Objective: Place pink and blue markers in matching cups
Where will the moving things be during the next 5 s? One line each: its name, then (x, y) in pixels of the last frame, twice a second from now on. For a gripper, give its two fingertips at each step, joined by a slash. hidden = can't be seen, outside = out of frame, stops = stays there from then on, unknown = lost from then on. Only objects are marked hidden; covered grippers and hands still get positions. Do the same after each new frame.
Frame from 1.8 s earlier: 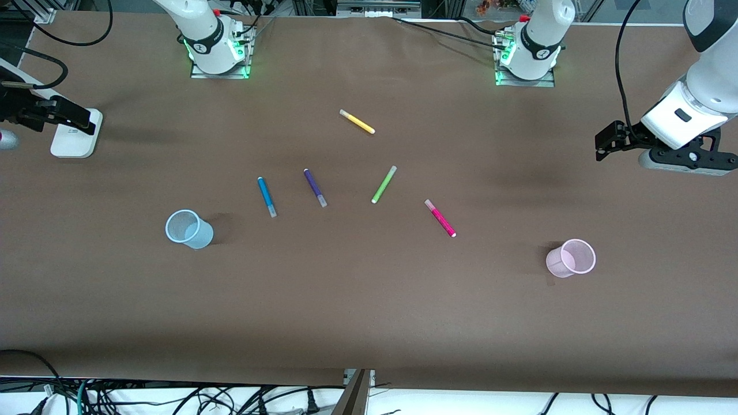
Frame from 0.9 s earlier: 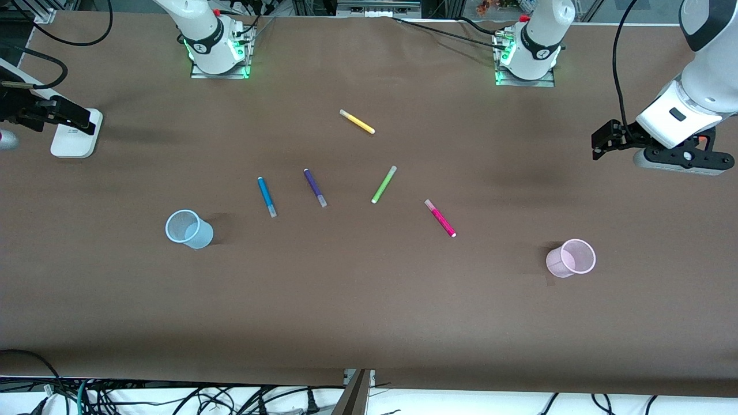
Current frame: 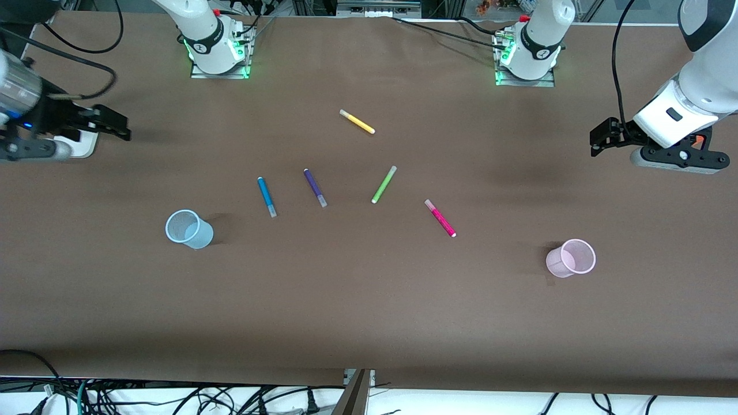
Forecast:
pink marker: (441, 218) (441, 218) (441, 218) (441, 218) (441, 218) (441, 218) (441, 218) (441, 218) (448, 218) (459, 217) hidden
robot's left gripper: (594, 152)/(640, 158) (580, 160)/(623, 166) (532, 186)/(568, 183) (464, 199)/(494, 184) (429, 204)/(453, 184) (411, 207)/(434, 190) (417, 206)/(432, 195) (421, 205)/(430, 199) (427, 203)/(431, 200) (454, 200)/(458, 197) (493, 204)/(497, 199)
robot's right gripper: (82, 138)/(128, 137) (143, 163)/(186, 158) (193, 187)/(231, 179) (231, 200)/(264, 190) (242, 208)/(273, 199) (251, 212)/(280, 203) (260, 213)/(284, 206) (269, 212)/(276, 209) (268, 214)/(274, 212) (251, 217)/(257, 214) (237, 218)/(242, 213)

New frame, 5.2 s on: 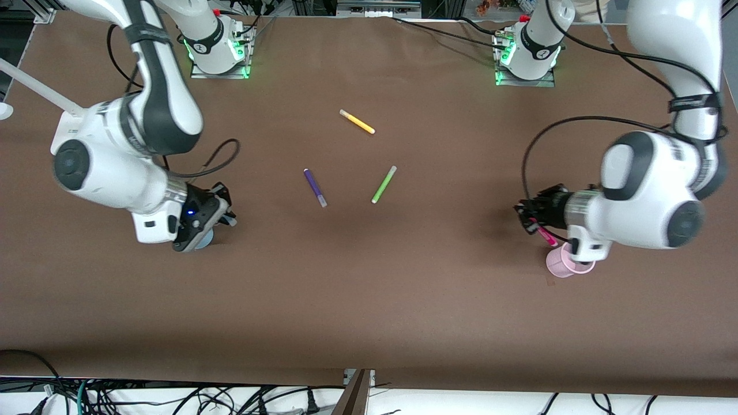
pink marker: (543, 231) (568, 239) (569, 243) (571, 249) (573, 255) stops
robot's left gripper: (516, 208)/(520, 204) (552, 216)/(555, 212) (555, 221)/(558, 217) (560, 224)/(564, 216) (555, 228)/(572, 207) (524, 209)/(557, 199) (549, 190)/(590, 194) (611, 170)/(661, 179) (618, 163)/(670, 171) (612, 133)/(660, 141) (605, 128)/(653, 135)
robot's right gripper: (227, 221)/(231, 216) (207, 219)/(209, 212) (190, 217)/(191, 211) (188, 218)/(188, 212) (186, 221)/(187, 214) (189, 226)/(189, 219) (186, 233)/(187, 214) (163, 253)/(169, 216) (156, 247)/(170, 219) (151, 225)/(176, 210) (133, 175)/(170, 170)

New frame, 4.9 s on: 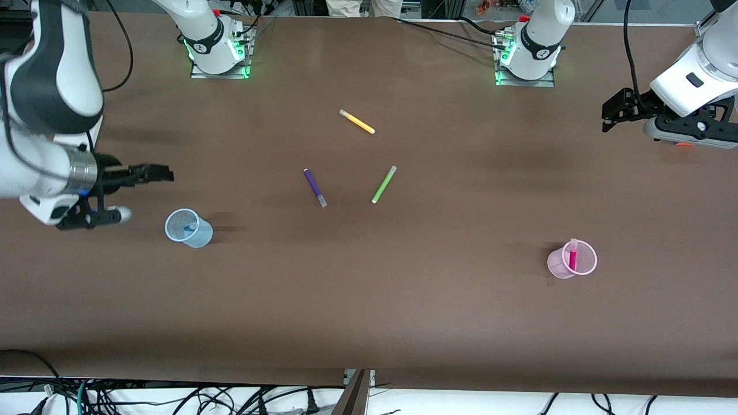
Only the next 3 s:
robot's right gripper: (134, 182)/(171, 177) (77, 135)/(120, 134) (49, 113)/(98, 114) stops

